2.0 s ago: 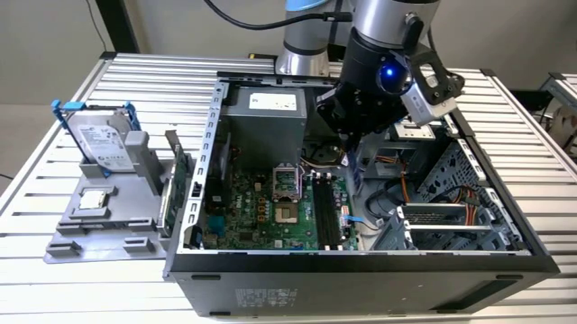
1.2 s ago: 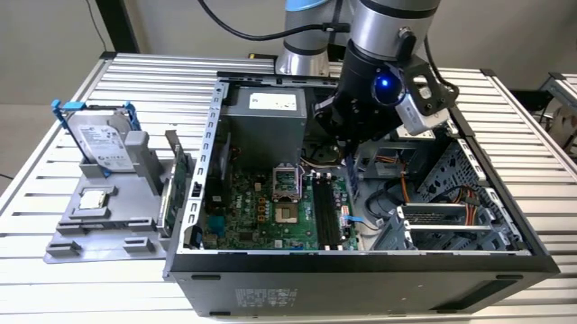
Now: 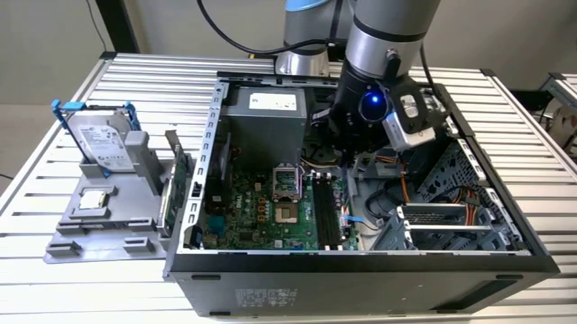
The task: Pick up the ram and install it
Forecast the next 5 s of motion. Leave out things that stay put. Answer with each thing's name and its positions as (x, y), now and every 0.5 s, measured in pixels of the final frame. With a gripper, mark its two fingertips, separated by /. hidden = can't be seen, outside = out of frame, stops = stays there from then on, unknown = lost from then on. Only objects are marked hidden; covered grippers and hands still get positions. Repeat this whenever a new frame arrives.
blue RAM stick: (345, 181) (345, 185) (344, 188) (344, 190) (343, 192) (343, 194) (342, 197) (341, 200) (341, 203) (340, 206) (339, 208)
gripper: (344, 164)/(344, 164) (343, 168)/(343, 168) (344, 170)/(344, 170) (343, 171)/(343, 171) (342, 175)/(342, 175) (341, 178)/(341, 178) (340, 181)/(340, 181) (341, 184)/(341, 184) (341, 188)/(341, 188) (339, 190)/(339, 190) (337, 192)/(337, 192)

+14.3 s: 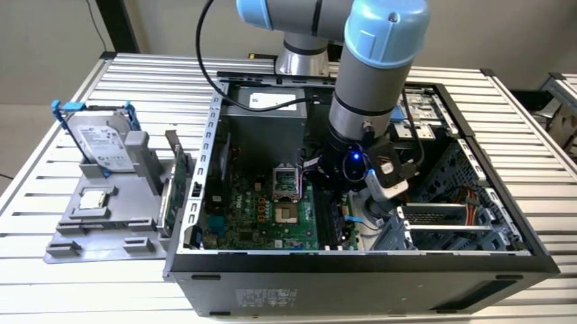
gripper: (334, 201)/(334, 201) (334, 200)/(334, 200) (333, 201)/(333, 201) (358, 198)/(310, 196) (358, 198)/(310, 196) (358, 198)/(310, 196) (360, 194)/(311, 191) (361, 191)/(311, 188) (364, 184)/(313, 181) (367, 179)/(314, 175) (367, 179)/(314, 175)

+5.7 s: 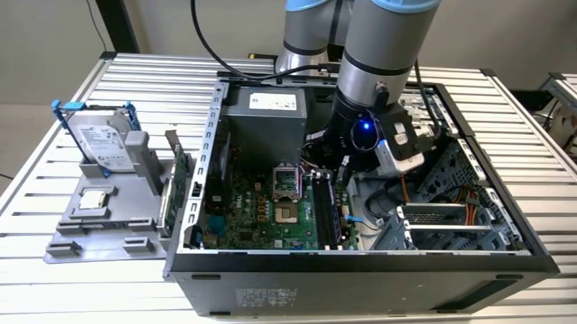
gripper: (367, 179)/(314, 175) (367, 178)/(314, 174) (339, 181)/(339, 181) stops

